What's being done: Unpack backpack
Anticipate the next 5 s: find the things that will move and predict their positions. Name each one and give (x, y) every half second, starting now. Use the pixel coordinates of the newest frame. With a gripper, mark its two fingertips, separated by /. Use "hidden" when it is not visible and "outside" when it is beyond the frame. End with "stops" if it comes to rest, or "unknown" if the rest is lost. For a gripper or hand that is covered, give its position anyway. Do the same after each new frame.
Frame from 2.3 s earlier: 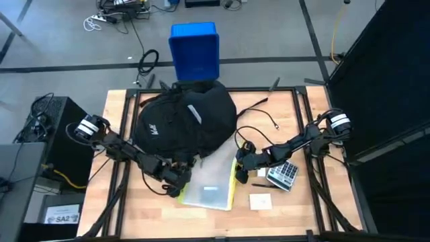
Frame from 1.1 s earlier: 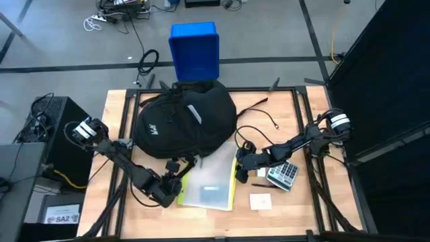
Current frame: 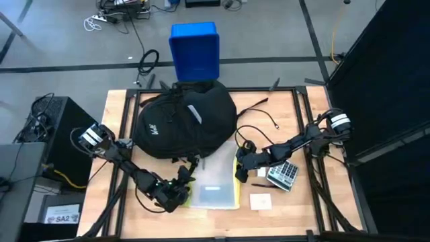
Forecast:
translucent zipper pouch with yellow edges: (213, 173) (216, 176) (219, 179) (220, 185) (218, 191) (215, 194) (212, 195) (210, 194) (210, 194) (207, 194) (205, 194)
thin dark pen: (204, 157) (205, 161) (207, 165) (209, 170) (209, 173) (207, 174) (202, 174) stops
left gripper: (191, 186)/(190, 188) (196, 186)/(195, 188) (201, 186)/(200, 188) (204, 190)/(203, 192) (203, 200)/(202, 202) (202, 207)/(201, 209) (201, 208)/(200, 210) (200, 208)/(199, 210) (200, 208)/(198, 210) (193, 203)/(191, 209) (183, 198)/(182, 208)
right gripper: (236, 165)/(236, 167) (237, 169)/(237, 171) (237, 172)/(237, 175) (238, 177)/(238, 179) (238, 180)/(238, 182) (233, 181)/(233, 184) (224, 185)/(224, 188) (221, 182)/(221, 185) stops

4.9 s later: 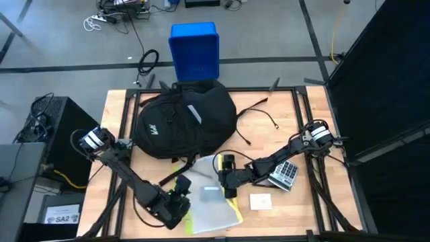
left gripper: (187, 199)/(186, 208) (174, 190)/(173, 202) (177, 188)/(177, 198) (183, 187)/(184, 191) (190, 190)/(190, 192) (191, 194)/(191, 196) (189, 196)/(189, 198) (189, 193)/(188, 195) (190, 188)/(189, 190) (191, 183)/(190, 185) (191, 181)/(189, 183)

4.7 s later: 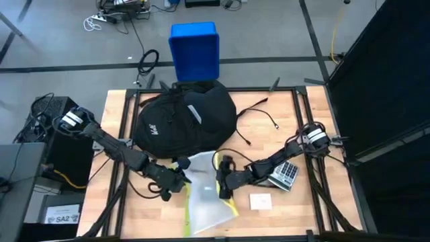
translucent zipper pouch with yellow edges: (205, 191) (207, 191) (208, 191) (209, 190) (210, 190) (212, 189) stops
thin dark pen: (195, 171) (205, 170) (219, 168) (242, 160) (243, 164) (244, 167) stops
right gripper: (218, 177)/(218, 180) (223, 174)/(223, 177) (230, 169)/(232, 174) (246, 162)/(250, 173) (244, 162)/(248, 173) (231, 155)/(231, 163) (224, 147)/(222, 155) (220, 143)/(216, 150) (220, 143)/(216, 149) (220, 143)/(216, 150) (230, 146)/(227, 154)

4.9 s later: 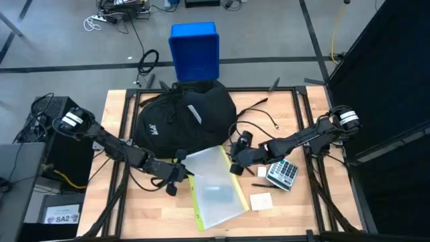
translucent zipper pouch with yellow edges: (213, 188) (213, 188) (213, 188) (212, 186) (211, 184) (211, 184) (208, 185) stops
left gripper: (195, 174)/(193, 175) (195, 174)/(193, 175) (195, 174)/(193, 175) (195, 172)/(193, 173) (195, 169)/(193, 170) (196, 165)/(195, 167) (190, 164)/(188, 166) (182, 164)/(181, 166) (188, 165)/(187, 166) stops
right gripper: (229, 145)/(226, 153) (233, 148)/(231, 156) (232, 152)/(231, 159) (227, 158)/(227, 163) (223, 164)/(223, 168) (222, 167)/(222, 171) (222, 166)/(222, 170) (219, 161)/(220, 169) (216, 158)/(219, 172) (213, 165)/(213, 178) (212, 164)/(208, 179)

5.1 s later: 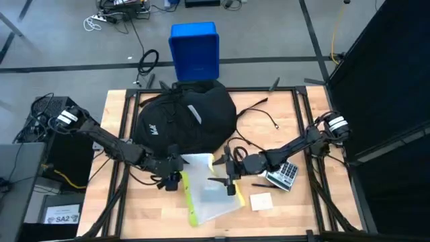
translucent zipper pouch with yellow edges: (207, 186) (208, 186) (217, 177) (222, 178) (219, 187) (219, 188) (223, 186) (224, 176) (221, 168) (216, 164) (216, 163)
left gripper: (189, 163)/(188, 164) (190, 161)/(189, 163) (186, 160)/(184, 167) (186, 155)/(188, 171) (194, 152)/(201, 166) (208, 152)/(212, 166) (211, 158)/(212, 165) (206, 157)/(206, 160) (203, 159)/(203, 161) (203, 165)/(202, 167) (202, 167)/(202, 169)
right gripper: (212, 164)/(208, 179) (212, 165)/(208, 169) (226, 148)/(223, 150) (226, 152)/(224, 154) (220, 161)/(218, 164) (217, 162)/(216, 165) (217, 164)/(215, 166) (219, 169)/(218, 171) (225, 170)/(224, 173) (233, 168)/(232, 171) (242, 176)/(239, 184)

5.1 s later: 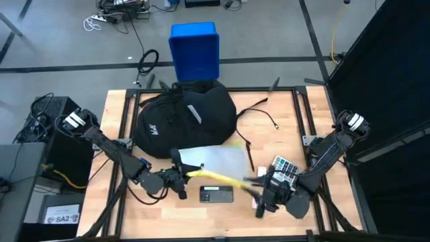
pale pink sticky note pad: (263, 201) (263, 201) (263, 201) hidden hidden hidden (220, 196) (219, 183) (218, 171) (218, 158) (220, 158)
left gripper: (202, 167)/(202, 169) (203, 165)/(202, 167) (204, 164)/(203, 166) (204, 164)/(203, 166) (204, 164)/(203, 166) (204, 166)/(203, 168) (204, 167)/(204, 169) (205, 170)/(203, 173) (205, 173)/(203, 176) stops
right gripper: (244, 178)/(241, 187) (249, 185)/(248, 197) (254, 190)/(255, 206) (255, 191)/(256, 207) (254, 194)/(255, 207) (241, 193)/(244, 205) (214, 187)/(222, 205) (213, 175)/(220, 193) (213, 162)/(219, 180) (214, 149)/(218, 168) (225, 154)/(228, 171)

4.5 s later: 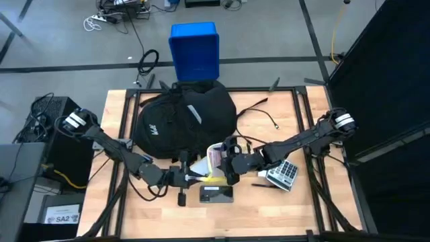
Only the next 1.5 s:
right gripper: (214, 149)/(218, 167) (226, 154)/(229, 171) (238, 160)/(240, 174) (250, 165)/(251, 177)

